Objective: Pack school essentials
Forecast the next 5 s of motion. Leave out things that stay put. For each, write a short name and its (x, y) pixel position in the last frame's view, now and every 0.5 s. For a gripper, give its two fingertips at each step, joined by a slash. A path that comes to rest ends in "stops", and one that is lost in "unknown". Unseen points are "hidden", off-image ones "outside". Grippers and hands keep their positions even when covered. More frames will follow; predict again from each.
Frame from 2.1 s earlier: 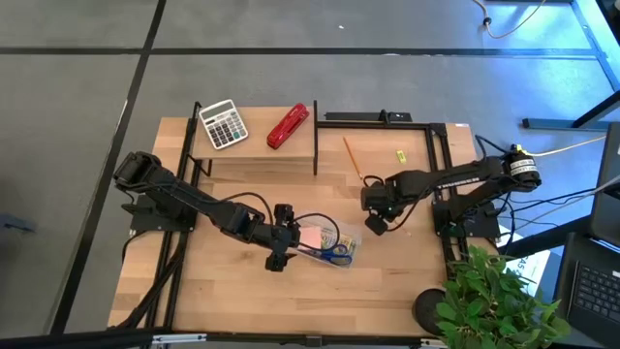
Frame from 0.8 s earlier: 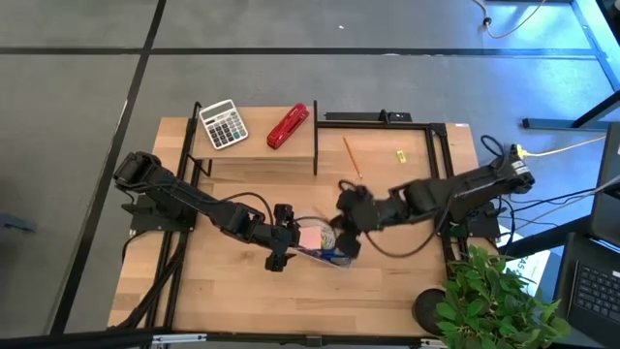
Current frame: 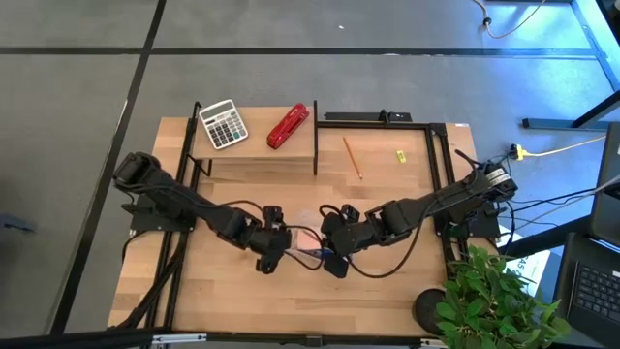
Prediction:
robot's right gripper: (322, 245)/(322, 244) (322, 242)/(322, 240) (321, 249)/(321, 247) (326, 244)/(326, 242) (324, 242)/(325, 240) (324, 242)/(325, 240) (324, 244)/(325, 238) (326, 263)/(327, 256) (335, 277)/(334, 271) (330, 277)/(330, 271) (338, 284)/(338, 276)

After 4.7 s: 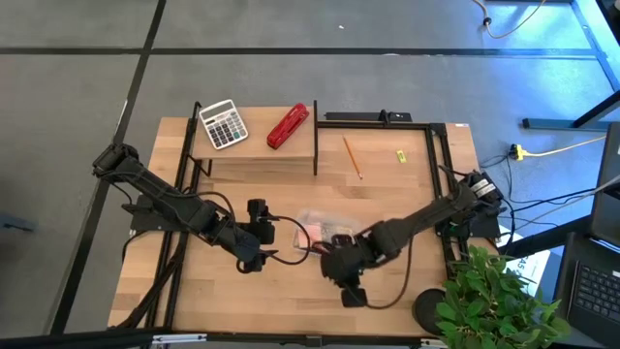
robot's left gripper: (279, 221)/(278, 250) (279, 222)/(277, 251) (278, 225)/(275, 254) (278, 225)/(275, 254) (278, 225)/(275, 254) (278, 225)/(275, 254) (278, 225)/(275, 254) (278, 226)/(275, 255) (278, 226)/(276, 254) (281, 206)/(283, 234) (281, 191)/(287, 217)
robot's right gripper: (334, 284)/(333, 277) (339, 288)/(339, 281) (336, 280)/(337, 273) (339, 270)/(340, 264) (343, 264)/(345, 258) (340, 266)/(341, 259) (337, 262)/(338, 255) (338, 209)/(342, 203) (348, 175)/(353, 171) (344, 160)/(348, 158) (350, 151)/(354, 149)

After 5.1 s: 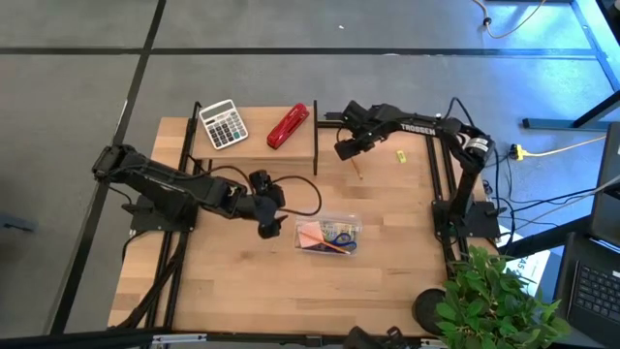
orange pencil: (353, 158) (353, 158) (353, 158) (354, 158) (356, 158) (356, 158) (355, 154) (353, 157) (341, 174) (336, 183) (336, 183)
robot's right gripper: (351, 152)/(356, 150) (353, 153)/(357, 151) (351, 152)/(356, 150) (351, 156)/(355, 154) (352, 156)/(353, 155) (352, 154)/(352, 154) (352, 150)/(352, 150) (356, 142)/(356, 142) (354, 136)/(354, 136) (351, 154)/(351, 154) (335, 172)/(335, 172)

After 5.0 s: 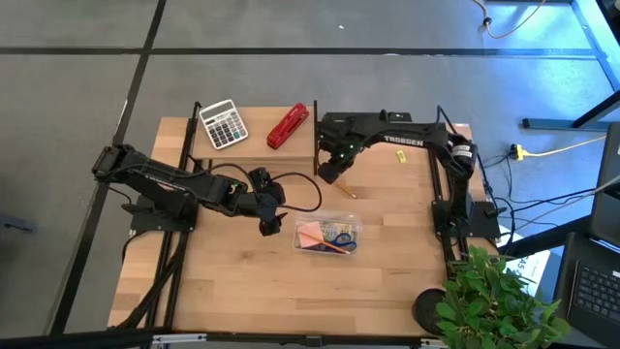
orange pencil: (336, 183) (336, 183) (336, 183) (336, 183) (336, 183) (339, 183) (343, 182) (348, 181) (350, 183) (351, 187) (352, 191)
robot's right gripper: (335, 172)/(335, 172) (328, 178)/(333, 173) (331, 184)/(337, 177) (332, 187)/(337, 180) (335, 187)/(337, 183) (335, 187)/(335, 186) (337, 185)/(337, 184) (347, 181)/(348, 181) (353, 173)/(353, 172) (354, 173)/(355, 172) (340, 183)/(341, 182)

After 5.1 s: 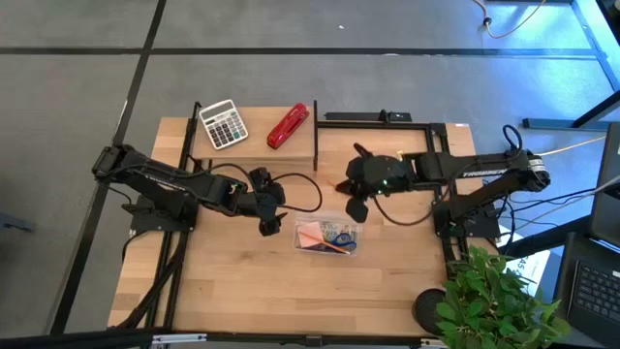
orange pencil: (353, 192) (343, 208) (333, 223) (325, 235) (325, 233) stops
robot's left gripper: (281, 186)/(287, 213) (280, 182)/(286, 209) (276, 179)/(282, 206) (281, 207)/(279, 237) (281, 213)/(278, 243) stops
robot's right gripper: (337, 189)/(337, 188) (330, 225)/(330, 224) (323, 247)/(323, 246) (320, 242)/(320, 241) (323, 233)/(324, 232) (325, 235)/(325, 234) (327, 236)/(327, 235) (327, 236)/(327, 234) (326, 235)/(326, 233) (326, 237)/(326, 232) (324, 239)/(324, 234)

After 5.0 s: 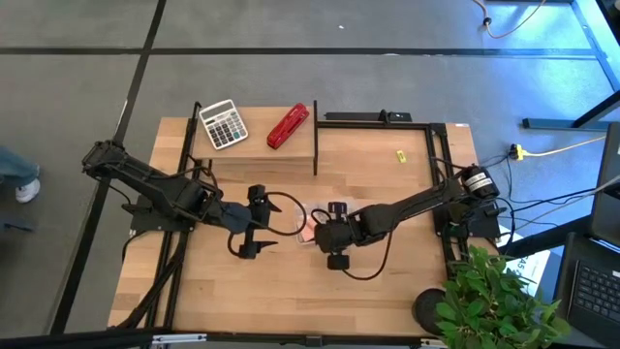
robot's right gripper: (324, 239)/(324, 234) (326, 258)/(326, 255) (330, 253)/(330, 250) (336, 243)/(336, 240) (341, 235)/(342, 232) (342, 236)/(343, 233) (335, 249)/(335, 246) (339, 242)/(340, 239) (343, 234)/(343, 230) (345, 235)/(345, 231) (347, 230)/(348, 226)

